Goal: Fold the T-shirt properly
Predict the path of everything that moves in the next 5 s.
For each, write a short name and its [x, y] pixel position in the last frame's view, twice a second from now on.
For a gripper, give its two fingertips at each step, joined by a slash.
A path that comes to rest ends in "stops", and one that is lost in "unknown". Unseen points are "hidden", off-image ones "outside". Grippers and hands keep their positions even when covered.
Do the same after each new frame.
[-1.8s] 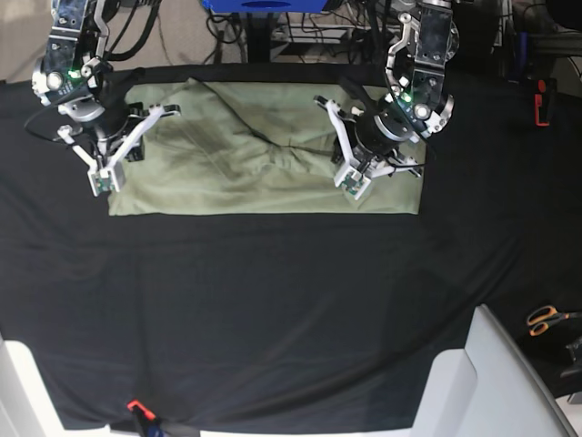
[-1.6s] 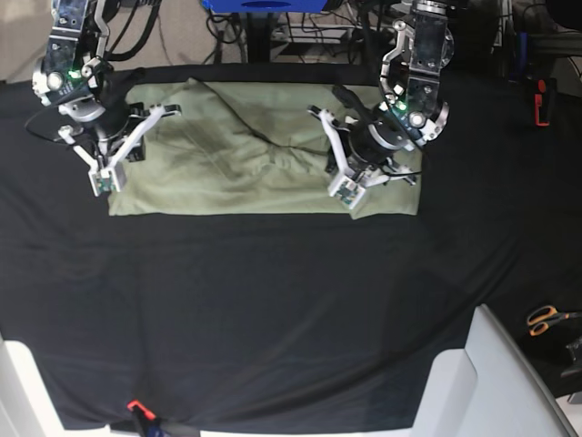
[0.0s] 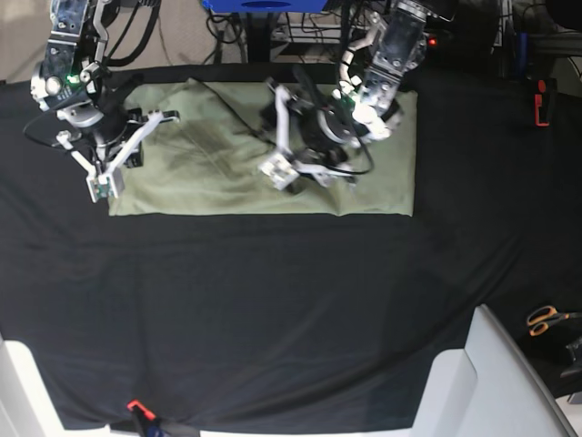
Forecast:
light green T-shirt: [263, 148] [263, 148] [263, 148] [263, 148] [263, 148] [263, 148] [263, 148] [263, 148] [263, 148] [263, 149] [235, 152]
robot's left gripper: [289, 167]/[264, 138] [295, 176]/[274, 152] [384, 158]/[384, 158] [402, 122]/[402, 122] [418, 159]/[418, 159] [437, 167]/[437, 167] [493, 118]/[493, 118] [486, 119]/[486, 119] stops
robot's right gripper: [139, 169]/[139, 169] [138, 170]/[138, 170] [139, 169]/[139, 169] [139, 168]/[139, 168] [140, 170]/[139, 170] [142, 166]/[141, 166] [112, 205]/[78, 189] [127, 172]/[99, 157] [176, 167]/[148, 157] [169, 162]/[160, 157] [110, 163]/[108, 162]

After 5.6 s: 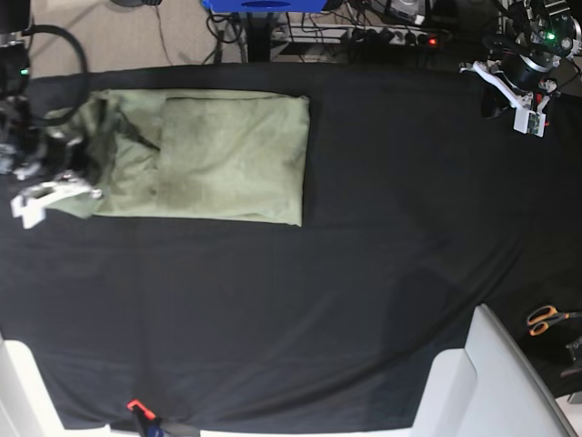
light green T-shirt: [178, 157] [209, 157] [228, 157] [233, 158] [234, 158] [234, 156] [236, 155] stops
robot's right gripper: [91, 185]/[89, 184] [166, 186]/[164, 184] [220, 176]/[217, 175] [236, 184]/[233, 183] [236, 184]/[233, 183] [240, 175]/[237, 174] [260, 183]/[236, 170] [323, 173]/[294, 171] [268, 139]/[267, 139] [276, 137]/[275, 137] [280, 159]/[279, 158]

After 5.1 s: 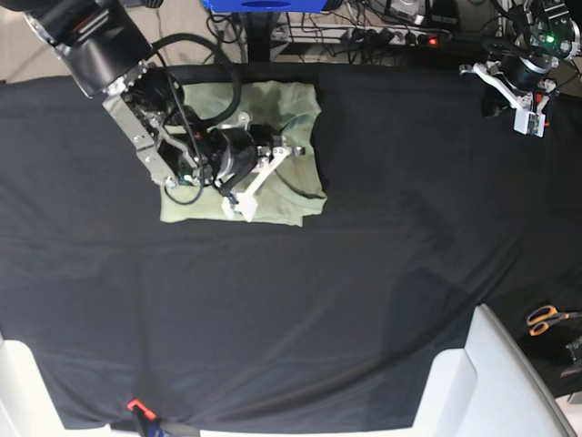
light green T-shirt: [240, 152] [238, 154] [237, 155] [236, 157] [236, 157] [236, 157] [237, 156] [238, 155] [261, 167] [268, 180] [249, 178]
robot's left gripper: [486, 115]/[486, 115] [486, 114]/[486, 114] [467, 112]/[467, 112] [461, 166]/[443, 161] [359, 173]/[318, 150] [314, 163]/[275, 146] [289, 161]/[257, 150] [283, 155]/[279, 154] [315, 178]/[312, 175] [304, 218]/[303, 213] [257, 214]/[257, 209]
robot's right gripper: [276, 154]/[275, 154] [264, 208]/[263, 208] [226, 225]/[226, 225] [167, 186]/[166, 186] [132, 165]/[131, 165] stops

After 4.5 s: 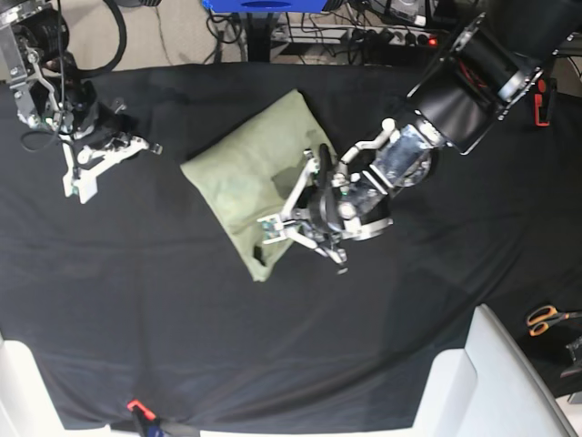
light green T-shirt: [268, 180] [249, 178] [237, 174] [239, 175] [239, 175] [244, 177] [246, 183] [246, 188] stops
robot's left gripper: [304, 218]/[303, 213] [257, 214]/[257, 209] [243, 217]/[243, 212] [243, 217]/[243, 212] [244, 216]/[244, 211] [252, 219]/[252, 214] [255, 246]/[255, 207] [243, 294]/[243, 237] [250, 197]/[250, 197] [278, 131]/[278, 131] [330, 134]/[329, 133]
robot's right gripper: [133, 159]/[133, 159] [133, 161]/[132, 161] [129, 163]/[128, 163] [128, 166]/[128, 166] [128, 170]/[128, 170] [128, 169]/[128, 169] [128, 167]/[128, 166] [129, 166]/[128, 166] [130, 165]/[129, 165] [129, 166]/[129, 166] [191, 179]/[190, 179]

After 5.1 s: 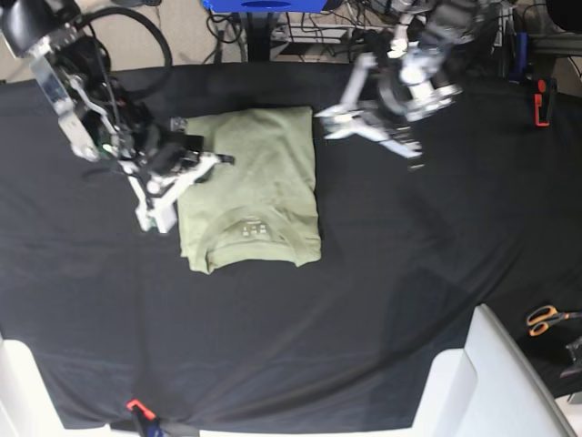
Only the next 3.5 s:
robot's left gripper: [368, 124]/[368, 124] [398, 104]/[398, 103] [394, 89]/[394, 89] [451, 108]/[451, 108] [450, 4]/[450, 4] outside outside outside
robot's right gripper: [205, 181]/[205, 181] [191, 167]/[191, 167] [184, 168]/[184, 168] [98, 135]/[97, 135] [99, 48]/[98, 48] outside outside outside

